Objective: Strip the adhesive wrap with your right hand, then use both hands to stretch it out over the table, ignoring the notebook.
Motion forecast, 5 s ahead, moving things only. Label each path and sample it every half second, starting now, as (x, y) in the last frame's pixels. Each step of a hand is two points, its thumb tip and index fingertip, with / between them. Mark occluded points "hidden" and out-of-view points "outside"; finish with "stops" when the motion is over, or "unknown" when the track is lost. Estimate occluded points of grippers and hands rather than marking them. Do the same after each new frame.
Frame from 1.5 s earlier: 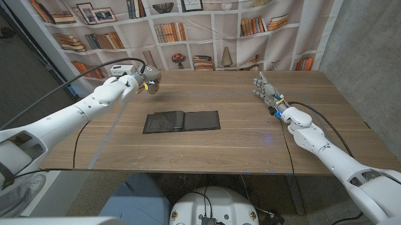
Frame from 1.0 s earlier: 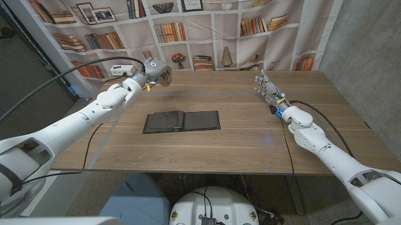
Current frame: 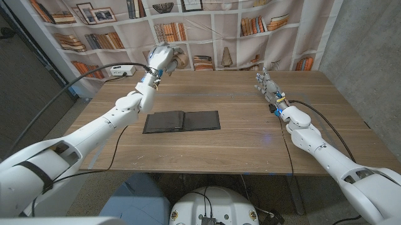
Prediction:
tan adhesive wrap: (180, 61) (183, 58) (186, 55) (187, 54) (187, 54) (187, 52) stops
left hand: (176, 62) (179, 59) (182, 57) (183, 57) (183, 56) (182, 55) (180, 52) (180, 51) (178, 50) (179, 52) (180, 53)

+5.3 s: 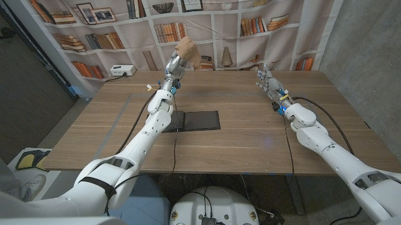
tan adhesive wrap: (188, 51) (184, 53) (182, 55) (181, 56) (181, 56) (182, 59) (183, 61) (180, 62) (178, 63) (176, 63) (174, 63)
left hand: (181, 54) (179, 55) (177, 57) (177, 58) (176, 58) (177, 60) (178, 62) (176, 63) (174, 63) (172, 64) (171, 64)
right hand: (264, 64)/(259, 72) (263, 64)/(258, 72) (262, 64)/(257, 72) (262, 63)/(256, 72) (262, 63)/(256, 71) (261, 63)/(255, 71) (262, 65)/(256, 73) (261, 65)/(255, 74) (259, 66)/(252, 74) (255, 67)/(248, 75) (248, 69)/(241, 76)

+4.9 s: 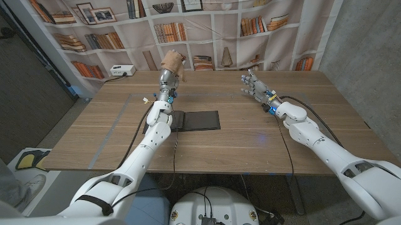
tan adhesive wrap: (174, 63) (175, 63) (177, 64) (179, 64) (182, 63) (185, 63) (187, 63) (191, 65) (196, 66) (198, 67) (200, 68)
left hand: (170, 64) (171, 64) (173, 64) (175, 64) (178, 64) (181, 63) (182, 63) (187, 65) (192, 66) (194, 67) (196, 68)
right hand: (249, 69)/(242, 77) (245, 67)/(237, 74) (240, 65)/(232, 71) (237, 62)/(227, 68) (232, 62)/(223, 66) (228, 64)/(219, 66) (223, 65)/(216, 65) (219, 65)/(213, 66) (214, 68)/(209, 66) (211, 73)/(209, 67) (209, 78)/(210, 67)

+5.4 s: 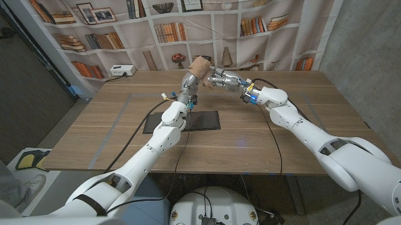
tan adhesive wrap: (200, 69) (201, 70) (201, 71) (200, 73) (199, 73) (198, 73) (197, 73) (197, 73) (195, 73) (194, 74) (192, 74)
left hand: (197, 68) (198, 69) (198, 70) (196, 71) (195, 71) (193, 71) (194, 71) (193, 72) (191, 72) (190, 72) (187, 72)
right hand: (208, 79)/(211, 67) (208, 79)/(211, 68) (208, 81)/(212, 70) (207, 82)/(211, 71) (205, 82)/(209, 73) (203, 82)/(208, 75) stops

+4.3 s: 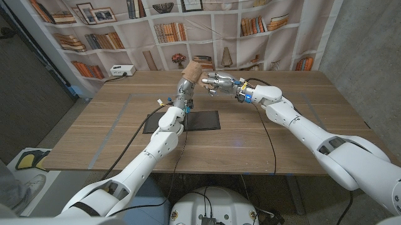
left hand: (190, 72) (188, 72) (185, 72) (182, 72) (180, 72) (177, 71) (177, 71) (175, 70) (173, 69) (171, 69) (170, 69)
right hand: (202, 80)/(206, 75) (203, 80)/(207, 75) (205, 80)/(208, 76) (208, 79)/(210, 76) (212, 77)/(215, 74) (216, 75)/(219, 73) (221, 73)/(224, 72) (227, 73)/(230, 71) (233, 72)/(236, 71) (240, 72)/(243, 70) (245, 71)/(247, 70)

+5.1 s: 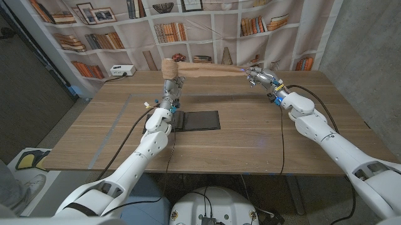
tan adhesive wrap: (195, 70) (193, 71) (191, 72) (189, 73) (189, 74) (189, 75) (190, 75) (191, 76) (192, 77) (195, 78) (197, 79)
left hand: (169, 69) (161, 70) (152, 71) (145, 73) (140, 74) (136, 76) (131, 77) (127, 77) (125, 78) stops
right hand: (246, 71)/(248, 70) (250, 71)/(252, 70) (254, 71)/(256, 70) (258, 72)/(260, 71) (263, 73)/(265, 72) (268, 74)/(270, 73) (274, 77)/(276, 75) (280, 77)/(282, 76) (286, 78)/(288, 76) (293, 78)/(294, 77) (296, 79)/(298, 78)

